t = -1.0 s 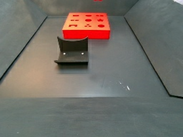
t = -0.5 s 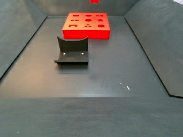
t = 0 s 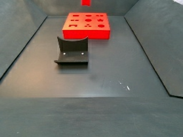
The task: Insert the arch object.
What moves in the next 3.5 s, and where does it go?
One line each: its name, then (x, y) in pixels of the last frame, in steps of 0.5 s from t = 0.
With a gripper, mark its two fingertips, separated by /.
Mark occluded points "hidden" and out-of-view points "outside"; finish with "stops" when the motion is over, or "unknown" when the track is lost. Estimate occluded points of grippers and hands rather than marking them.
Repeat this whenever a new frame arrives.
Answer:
red arch peg: (86, 3) (79, 4) (73, 7) (73, 9) (73, 11) (73, 13) (75, 15) (75, 17)
robot gripper: outside outside outside outside outside outside (70, 8)/(80, 8) (69, 12)/(79, 12)

